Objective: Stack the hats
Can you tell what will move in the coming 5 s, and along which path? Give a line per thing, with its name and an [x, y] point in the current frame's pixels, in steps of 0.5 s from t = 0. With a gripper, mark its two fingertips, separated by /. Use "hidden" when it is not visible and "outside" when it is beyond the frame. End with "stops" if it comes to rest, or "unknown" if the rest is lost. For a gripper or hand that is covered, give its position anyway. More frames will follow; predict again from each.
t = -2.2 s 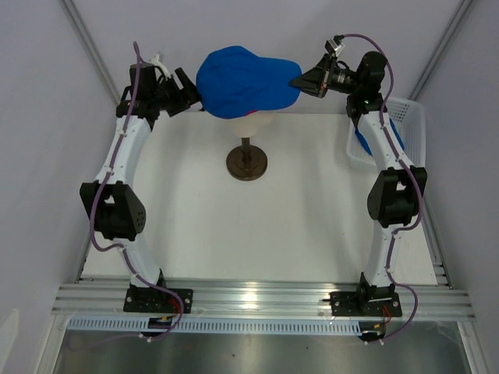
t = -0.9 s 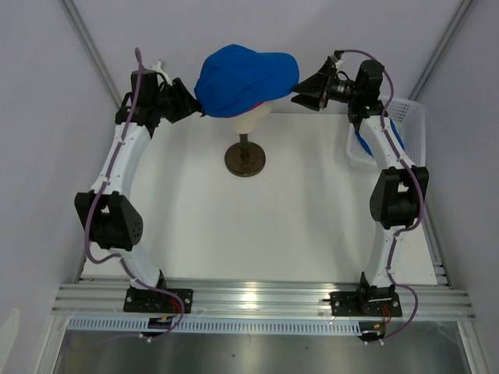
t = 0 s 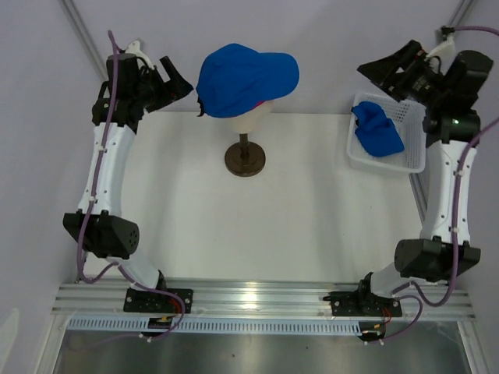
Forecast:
blue cap: [377, 131] [377, 131] [377, 130] [375, 128] [375, 128] [363, 96] [342, 116] [325, 158] [322, 165] [321, 167] [307, 154]
robot's left gripper: [168, 98]/[191, 87] [129, 102]/[155, 90] [142, 140]/[167, 131] [147, 145]/[171, 135] [146, 140]/[170, 130] [173, 131]/[199, 129] [224, 123]/[246, 122] [264, 166]/[285, 162] [282, 178]/[303, 173] [295, 170]/[304, 167] [297, 133]/[297, 133]
robot's right gripper: [360, 68]/[372, 79] [390, 125]/[407, 142] [376, 121]/[392, 133] [370, 113]/[383, 122] [375, 116]/[375, 116] [384, 72]/[384, 72] [349, 105]/[349, 105] [336, 141]/[336, 141] [334, 149]/[334, 149] [331, 152]/[331, 152] [328, 155]/[328, 155]

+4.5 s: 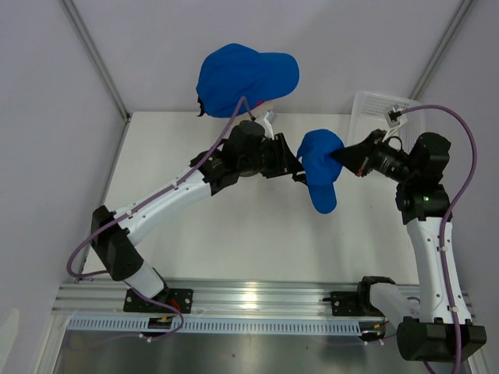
blue cap: [320, 168] [306, 153] [299, 155] [278, 155] [260, 163] [250, 162] [251, 159] [251, 156] [254, 150] [251, 147] [251, 140]
robot's left gripper: [295, 170]/[304, 168] [296, 127]/[296, 127] [291, 123]/[291, 123] [277, 117]/[277, 117] [268, 114]/[268, 114] [265, 109]/[265, 109] [264, 105]/[264, 105] [258, 104]/[258, 104] [256, 99]/[256, 99] [254, 95]/[254, 95] [252, 77]/[252, 77]
robot's right gripper: [331, 153]/[331, 153] [327, 157]/[327, 157] [319, 162]/[328, 166] [325, 160]/[335, 164] [301, 169]/[311, 165] [282, 194]/[287, 176] [272, 187]/[284, 171] [283, 176]/[296, 160] [267, 192]/[270, 171] [266, 188]/[267, 172] [261, 190]/[260, 177]

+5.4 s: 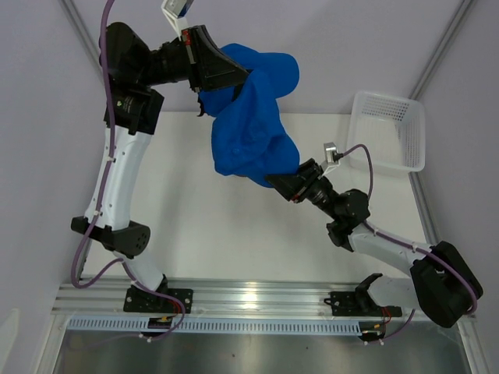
blue cap: [253, 134] [265, 106] [312, 65] [373, 52] [368, 83] [368, 96] [375, 90] [353, 49] [310, 51] [270, 97] [249, 137]
robot's left gripper: [252, 75]/[252, 75] [222, 79]/[222, 79] [145, 78]/[174, 70] [96, 106]/[129, 93] [130, 116]/[162, 107] [136, 114]/[167, 106] [143, 113]/[173, 106] [167, 113]/[192, 110] [207, 90]/[221, 86] [199, 122]/[215, 115] [177, 154]/[199, 155]
robot's right gripper: [265, 175]/[265, 171] [296, 144]/[296, 144] [317, 97]/[317, 97] [400, 69]/[400, 69] [377, 122]/[377, 122] [382, 103]/[382, 103] [376, 82]/[376, 82] [361, 63]/[361, 63] [328, 52]/[328, 52] [289, 93]/[289, 93] [278, 165]/[278, 165]

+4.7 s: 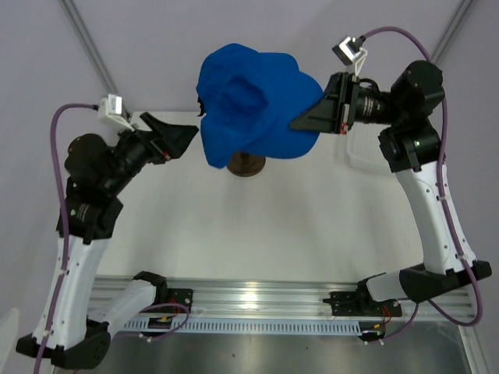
blue cap: [258, 115] [244, 148] [242, 164] [246, 164] [249, 164] [247, 159] [212, 170] [205, 152] [189, 156] [182, 155] [181, 155]
robot's left gripper: [175, 132]/[195, 127] [191, 173]/[211, 171] [195, 161]/[212, 164] [188, 161]/[205, 163] [213, 167]/[227, 168] [219, 161]/[219, 161] [207, 154]/[207, 154] [175, 133]/[175, 133] [174, 127]/[174, 127] [167, 123]/[167, 123] [167, 123]/[167, 123]
robot's right gripper: [289, 124]/[289, 124] [274, 173]/[274, 173] [271, 174]/[271, 174] [283, 166]/[283, 166] [269, 173]/[269, 173] [268, 173]/[270, 171] [257, 174]/[266, 169] [262, 188]/[274, 176] [238, 175]/[247, 168] [225, 175]/[228, 176] [212, 178]/[216, 181]

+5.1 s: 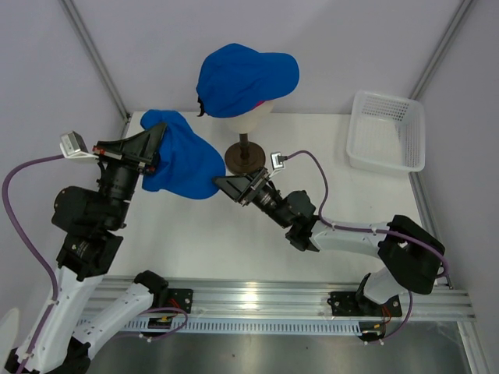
blue cap: [182, 156] [176, 150] [179, 149] [189, 120] [195, 197] [185, 108] [206, 77] [213, 74] [221, 72] [228, 71] [235, 73]
robot's left gripper: [165, 122]/[165, 122] [168, 128]/[168, 128] [163, 131]/[163, 131] [45, 165]/[55, 145] [102, 158]/[133, 140] [79, 163]/[108, 142] [89, 153]/[119, 133] [104, 146]/[123, 123] [149, 131]/[160, 112] [175, 105]/[183, 90] [181, 105]/[190, 93]
robot's right gripper: [212, 178]/[216, 180] [202, 179]/[201, 177] [202, 176]/[202, 176] [245, 120]/[245, 120] [224, 197]/[224, 197] [221, 105]/[221, 105] [238, 74]/[238, 74] [253, 64]/[253, 64] [258, 65]/[258, 65] [271, 73]/[271, 73] [273, 76]/[273, 76]

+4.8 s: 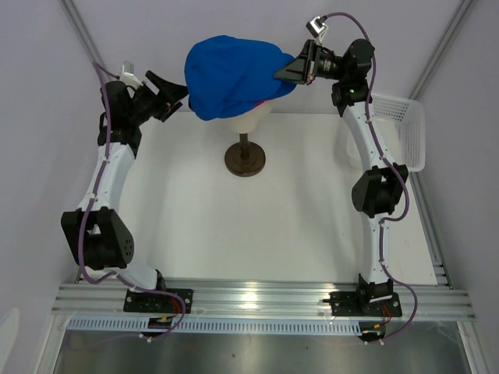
blue cap: [235, 73] [235, 73] [236, 69] [243, 61] [247, 61] [246, 69] [246, 76] [247, 80] [246, 81] [235, 80] [242, 77]
robot's left gripper: [182, 103]/[190, 89] [187, 97]/[194, 90] [192, 93]/[192, 93] [178, 65]/[178, 65] [184, 75]/[184, 75] [185, 87]/[185, 87] [194, 106]/[194, 106] [195, 108]/[195, 108] [195, 111]/[195, 111] [193, 115]/[193, 115] [183, 104]/[187, 102]
robot's right gripper: [273, 76]/[273, 76] [273, 77]/[273, 77] [277, 72]/[277, 72] [286, 58]/[286, 58] [298, 57]/[298, 57] [296, 63]/[296, 63] [294, 73]/[294, 73] [294, 80]/[294, 80] [295, 75]/[295, 75] [297, 72]/[297, 77] [303, 66]/[303, 73]

